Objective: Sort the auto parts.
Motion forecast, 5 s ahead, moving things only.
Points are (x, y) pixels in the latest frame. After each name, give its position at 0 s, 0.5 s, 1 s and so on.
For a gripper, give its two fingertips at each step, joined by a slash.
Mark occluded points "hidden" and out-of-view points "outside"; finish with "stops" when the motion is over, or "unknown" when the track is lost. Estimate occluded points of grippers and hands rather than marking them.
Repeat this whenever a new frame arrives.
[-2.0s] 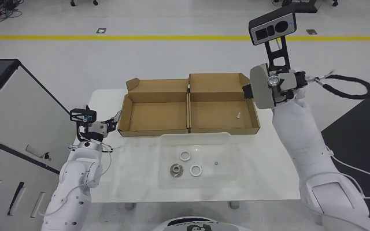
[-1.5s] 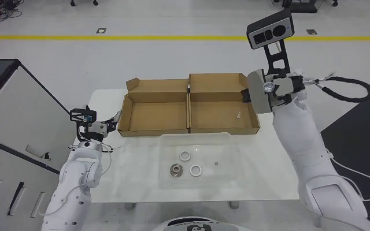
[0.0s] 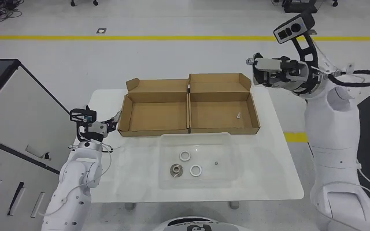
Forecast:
small silver bolt: (250, 61) (233, 73) (230, 88) hidden hidden hidden hidden hidden (227, 118) (227, 118) hidden
robot's right gripper: (248, 68)/(247, 68) (233, 76)/(233, 76) (231, 89)/(231, 89) (231, 98)/(232, 98) (229, 109)/(229, 109) (230, 115)/(230, 115) (230, 117)/(231, 117) (223, 117)/(233, 115) (211, 103)/(236, 98) (206, 108)/(227, 94) (199, 138)/(218, 115)

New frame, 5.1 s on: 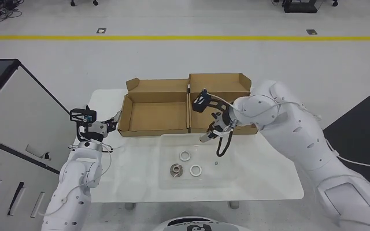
small silver bolt: (216, 163) hidden hidden hidden hidden hidden hidden hidden hidden hidden (213, 143)
robot's right gripper: (200, 143)/(218, 118) (201, 147)/(218, 120) (208, 164)/(217, 132) (213, 171)/(219, 139) (215, 172)/(219, 150) (216, 170)/(219, 155) (217, 170)/(220, 157) (217, 169)/(219, 158) (218, 163)/(219, 162) (214, 154)/(214, 154) (217, 142)/(217, 142)

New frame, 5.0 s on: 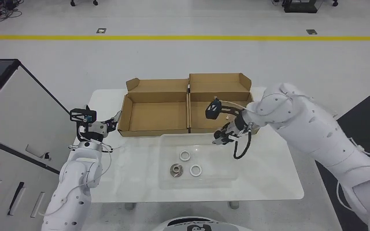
small silver bolt: (213, 143) (210, 136) (213, 129) (225, 111) (254, 95) (282, 89) (300, 85) (317, 75) (298, 78) (306, 75) (287, 80)
robot's right gripper: (217, 142)/(217, 142) (212, 135)/(212, 135) (212, 131)/(212, 130) (223, 114)/(222, 114) (248, 97)/(247, 97) (284, 95)/(282, 96) (303, 95)/(301, 95) (327, 83)/(326, 83) (264, 94)/(263, 95) (300, 81)/(299, 81) (258, 92)/(257, 92)

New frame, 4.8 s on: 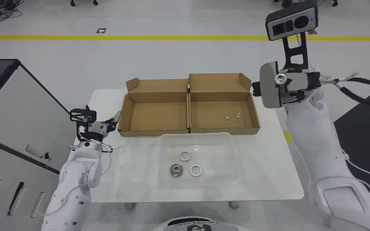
small silver bolt: (280, 79) (298, 81) (314, 78) (298, 68) (252, 71) (238, 81) (234, 88) hidden hidden hidden hidden
robot's right gripper: (273, 87)/(272, 87) (288, 90)/(287, 90) (303, 88)/(301, 88) (289, 77)/(288, 78) (246, 74)/(246, 74) (235, 80)/(235, 80) (234, 98)/(234, 98) (230, 105)/(230, 105) (228, 107)/(228, 106) (226, 111)/(226, 111) (224, 114)/(224, 114)

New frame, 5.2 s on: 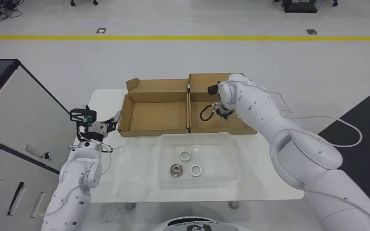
robot's left gripper: (85, 107)/(122, 112) (85, 107)/(122, 112) (85, 107)/(122, 112) (85, 107)/(122, 112) (85, 107)/(122, 112) (85, 107)/(122, 112) (85, 107)/(122, 112) (85, 107)/(122, 112) (113, 91)/(150, 112) (163, 104)/(182, 140) (189, 116)/(196, 153)
robot's right gripper: (223, 116)/(223, 116) (220, 118)/(226, 116) (211, 112)/(230, 106) (199, 97)/(224, 90) (213, 99)/(232, 96) (247, 111)/(253, 109) (267, 115)/(259, 113) stops

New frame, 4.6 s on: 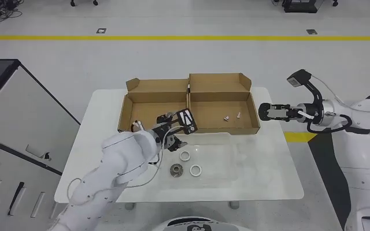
robot's left gripper: (170, 109)/(186, 145) (191, 118)/(197, 155) (193, 131)/(195, 168) (197, 140)/(196, 176) (198, 143)/(197, 178) (198, 142)/(197, 177) (195, 146)/(195, 180) (196, 155)/(195, 171) (197, 159)/(196, 174) stops

